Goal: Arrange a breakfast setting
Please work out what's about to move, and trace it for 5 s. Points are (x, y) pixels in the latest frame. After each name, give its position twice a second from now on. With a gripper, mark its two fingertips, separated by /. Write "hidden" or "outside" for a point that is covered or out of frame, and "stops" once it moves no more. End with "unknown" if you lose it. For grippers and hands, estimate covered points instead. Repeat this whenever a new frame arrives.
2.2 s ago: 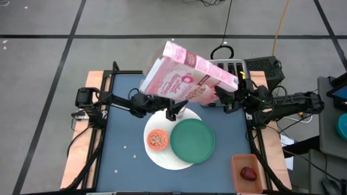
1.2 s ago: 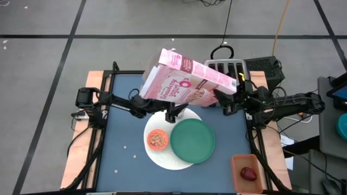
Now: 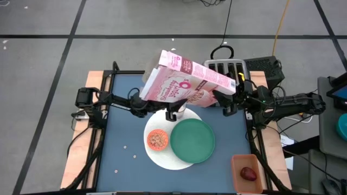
pink cereal box: (186, 80) (186, 80) (187, 80) (187, 79) (188, 78) (189, 78) (185, 75) (173, 72) (161, 70) (152, 70) (144, 72)
robot's left gripper: (186, 91)/(187, 100) (186, 92)/(187, 99) (186, 92)/(187, 99) (187, 90)/(188, 97) (187, 90)/(188, 97) (187, 88)/(188, 95) (182, 85)/(183, 92) (173, 83)/(174, 90) (149, 80)/(151, 86) (143, 81)/(146, 85) (137, 79)/(140, 82)
robot's right gripper: (212, 90)/(211, 81) (212, 90)/(211, 81) (212, 90)/(211, 81) (212, 91)/(211, 80) (212, 94)/(211, 78) (219, 97)/(218, 80) stops

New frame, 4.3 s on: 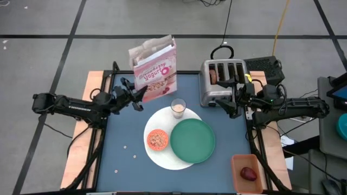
pink cereal box: (155, 69) (147, 71) (140, 73) (138, 74) (139, 74) (140, 75) (141, 76) (140, 78) (139, 80) stops
robot's left gripper: (145, 81)/(147, 86) (140, 79)/(143, 83) (133, 83)/(136, 86) (130, 85)/(133, 88) (132, 85)/(136, 87) (133, 85)/(137, 87) (135, 91)/(138, 93) (135, 93)/(138, 95) stops

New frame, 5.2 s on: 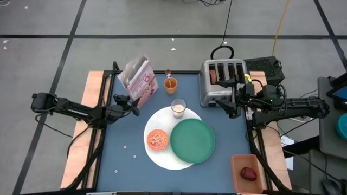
robot's left gripper: (134, 95)/(140, 98) (135, 96)/(141, 100) (137, 98)/(143, 103) (137, 101)/(143, 107) (135, 104)/(141, 110) (137, 109)/(142, 118) (146, 121)/(146, 133) (151, 120)/(151, 133) stops
robot's right gripper: (217, 98)/(217, 82) (217, 98)/(217, 82) (217, 98)/(217, 81) (217, 98)/(217, 81) (217, 98)/(217, 81) (217, 98)/(217, 81) (212, 95)/(214, 80) (214, 69)/(225, 64) (212, 66)/(223, 62) (209, 73)/(219, 70) (206, 78)/(217, 73)

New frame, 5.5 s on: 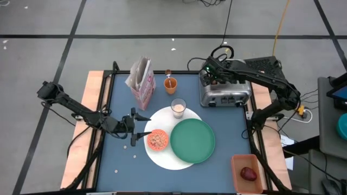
brown bagel half: (213, 77) (213, 77) (213, 77) (213, 77) (213, 77) (213, 77) (214, 77) (214, 77) (215, 75) (212, 80) (204, 100)
robot's right gripper: (208, 77)/(219, 73) (208, 77)/(218, 73) (208, 77)/(218, 72) (209, 76)/(219, 71) (209, 76)/(219, 72) (210, 76)/(216, 73) (211, 76)/(215, 74) (212, 75)/(214, 74) (216, 70)/(219, 69) (217, 72)/(219, 71) (204, 95)/(205, 93)

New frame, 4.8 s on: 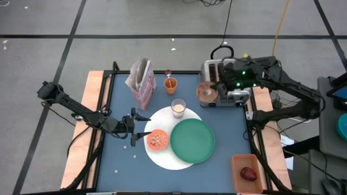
brown bagel half: (207, 92) (198, 111) (189, 130) (185, 139) (184, 142) stops
robot's right gripper: (211, 86)/(213, 85) (196, 111)/(197, 109) (187, 129)/(188, 127) (185, 138)/(185, 136) (184, 138)/(185, 136) (184, 136)/(185, 134) (185, 136)/(185, 135) (185, 137)/(186, 134) (184, 137)/(185, 132) (191, 132)/(192, 127) (201, 141)/(200, 135)

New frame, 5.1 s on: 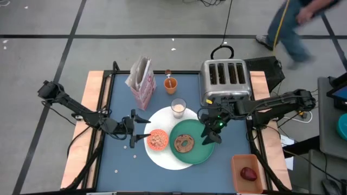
robot's right gripper: (202, 143)/(201, 137) (204, 147)/(204, 141) (218, 160)/(220, 153) (233, 157)/(238, 148) (245, 173)/(251, 162) (249, 179)/(253, 167) (247, 181)/(251, 168) (245, 181)/(248, 169) (247, 181)/(250, 170) (249, 181)/(252, 171) (249, 180)/(253, 170)

